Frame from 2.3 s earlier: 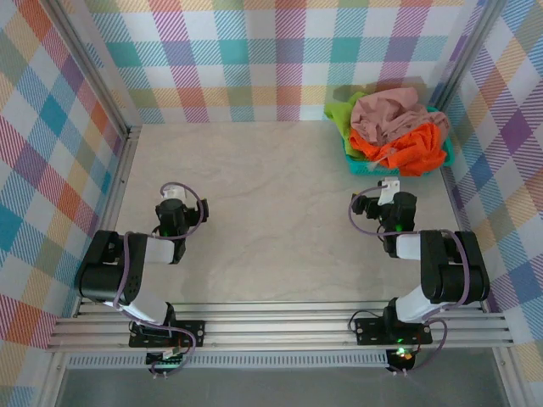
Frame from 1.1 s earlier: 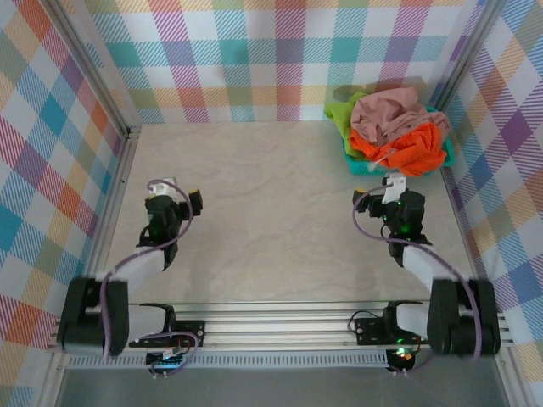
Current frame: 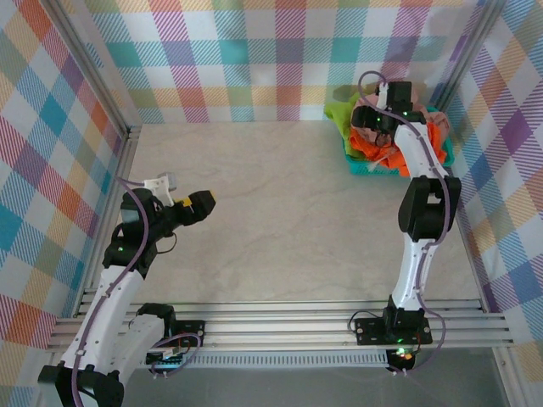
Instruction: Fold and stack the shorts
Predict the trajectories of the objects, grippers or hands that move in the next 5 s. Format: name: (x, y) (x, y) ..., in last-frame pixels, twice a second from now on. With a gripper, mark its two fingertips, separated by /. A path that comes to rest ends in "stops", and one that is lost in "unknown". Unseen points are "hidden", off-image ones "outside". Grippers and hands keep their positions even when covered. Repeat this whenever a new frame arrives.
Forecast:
pink shorts: (395, 117) (395, 117) (395, 118) (394, 118) (393, 115) (396, 108) (392, 89) (351, 78) (282, 111) (258, 186) (263, 213)
robot's left gripper: (191, 200)/(213, 194) (192, 201)/(214, 195) (193, 201)/(214, 195) (193, 201)/(214, 195) (194, 202)/(215, 194) (196, 202)/(217, 195) (198, 202)/(218, 195) (200, 200)/(220, 193) (200, 199)/(220, 191) (189, 197)/(210, 189) (197, 218)/(219, 200)
robot's right gripper: (358, 118)/(378, 121) (363, 118)/(380, 127) (363, 124)/(375, 132) (364, 119)/(368, 122) (362, 115)/(363, 115) (375, 70)/(375, 71) (367, 42)/(367, 42) (326, 10)/(326, 10) (280, 7)/(281, 7) (276, 116)/(276, 115) (307, 206)/(308, 206)

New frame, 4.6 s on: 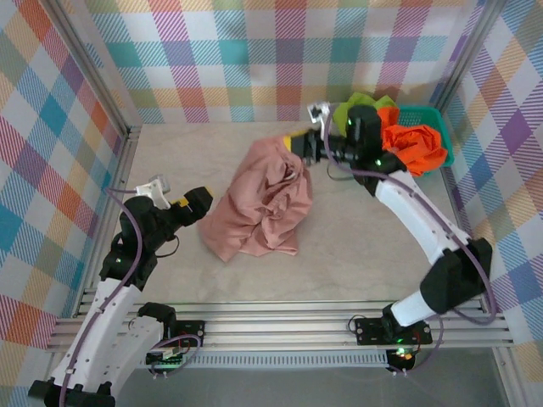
pink shorts: (260, 203) (263, 215) (263, 215) (264, 214) (259, 207) (237, 193) (213, 178) (203, 170) (253, 196) (255, 201) (254, 201)
robot's left gripper: (187, 200)/(209, 190) (200, 220)/(221, 202) (197, 224)/(217, 206) (209, 213)/(218, 204) (202, 184)/(202, 183) (147, 90)/(148, 90) (49, 26)/(50, 26) (96, 32)/(96, 32) (182, 92)/(183, 92) (172, 102)/(199, 86) (201, 221)/(223, 203)
robot's right gripper: (285, 139)/(285, 139) (310, 213)/(310, 213) (313, 216)/(313, 216) (313, 218)/(314, 218) (316, 213)/(316, 213) (307, 142)/(307, 142) (283, 144)/(283, 143) (296, 129)/(296, 129) (314, 144)/(317, 144) (307, 118)/(326, 123) (272, 161)/(290, 166)

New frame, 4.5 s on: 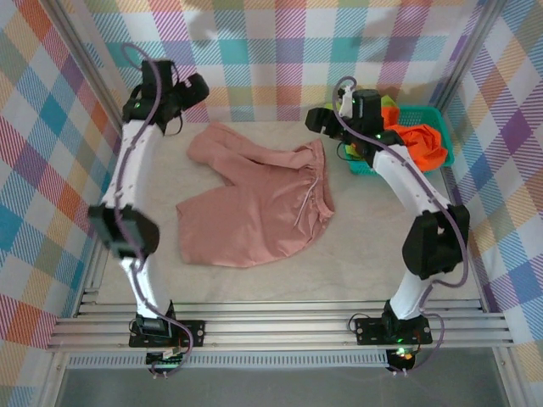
robot's left gripper: (172, 103)/(198, 87) (201, 222)/(223, 204) (202, 253)/(225, 235) (195, 259)/(216, 239) (175, 253)/(197, 230) (180, 269)/(197, 253) (192, 259)/(195, 257) (189, 205)/(192, 204) (184, 216)/(208, 202) (174, 260)/(189, 241) (178, 270)/(188, 258)
robot's right gripper: (307, 118)/(326, 123) (272, 161)/(290, 166) (268, 143)/(286, 151) (289, 145)/(309, 155) (280, 143)/(301, 151) (275, 141)/(297, 144) (294, 189)/(317, 187) (304, 204)/(328, 201) (302, 208)/(326, 205) (305, 215)/(328, 215) (305, 215)/(328, 216)

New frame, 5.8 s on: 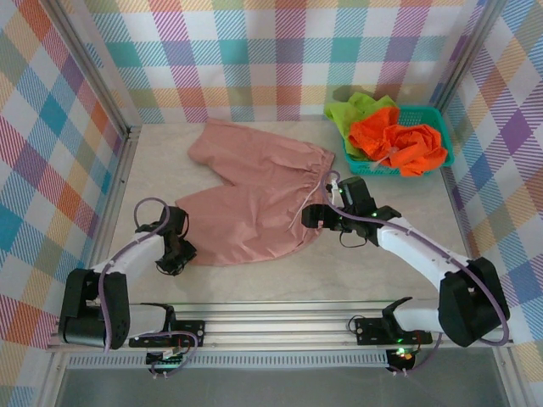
pink shorts: (254, 196) (253, 195) (255, 192) (254, 192) (253, 188) (228, 156) (204, 124) (206, 141) (217, 156) (205, 121) (222, 177)
robot's left gripper: (180, 267)/(189, 259) (187, 252)/(187, 251) (182, 235)/(182, 235) (184, 241)/(184, 240) (181, 235)/(181, 235) (135, 122)/(135, 122) (64, 77)/(64, 77) (122, 124)/(123, 124) (133, 88)/(134, 88) (102, 103)/(102, 103) (135, 190)/(135, 190)
robot's right gripper: (304, 217)/(327, 218) (306, 216)/(328, 219) (318, 217)/(336, 226) (313, 220)/(325, 228) (320, 215)/(320, 215) (310, 113)/(310, 114) (289, 82)/(290, 82) (284, 101)/(284, 101) (264, 99)/(265, 99) (295, 103)/(296, 103) (301, 203)/(301, 203)

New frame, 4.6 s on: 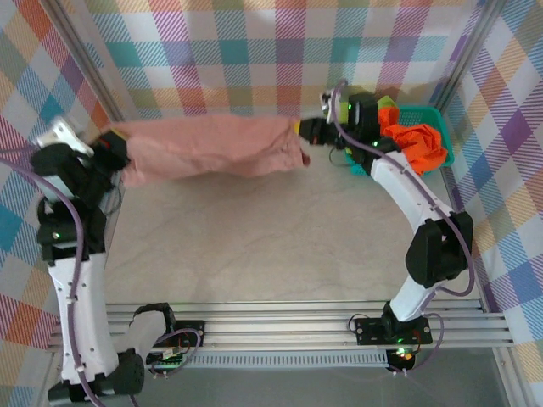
pink shorts: (214, 148) (224, 185) (229, 201) (233, 194) (242, 187) (250, 185) (250, 185) (248, 193) (244, 211) (243, 215) (243, 217)
robot's left gripper: (116, 132)/(116, 132) (132, 191)/(132, 190) (140, 186)/(141, 185) (157, 153)/(157, 153) (171, 139)/(175, 136) (172, 133)/(194, 115) (203, 197)/(224, 180) (197, 221)/(218, 205) (184, 229)/(206, 211) (196, 191)/(216, 173) (212, 177)/(229, 160)
robot's right gripper: (295, 127)/(296, 127) (306, 207)/(307, 207) (322, 216)/(323, 216) (323, 197)/(323, 197) (324, 178)/(327, 180) (305, 142)/(324, 156) (278, 154)/(298, 165) (282, 158)/(302, 169) (278, 183)/(299, 196) (284, 189)/(301, 203) (286, 211)/(303, 227)

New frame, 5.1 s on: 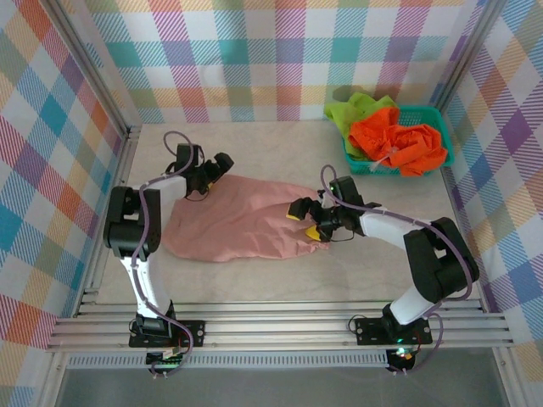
robot's left gripper: (212, 180)/(229, 164) (203, 176)/(219, 160) (197, 153)/(216, 137) (223, 218)/(244, 206) (212, 242)/(234, 229) (219, 213)/(242, 204) (312, 204)/(316, 204) (313, 228)/(313, 228) (306, 231)/(306, 231) stops
robot's right gripper: (288, 216)/(305, 232) (289, 226)/(305, 240) (294, 196)/(308, 210) (308, 191)/(320, 209) (312, 190)/(322, 209) (324, 186)/(340, 200) (346, 207)/(367, 219) (340, 219)/(355, 232) (325, 222)/(336, 235) (317, 221)/(326, 234) (304, 222)/(315, 233)

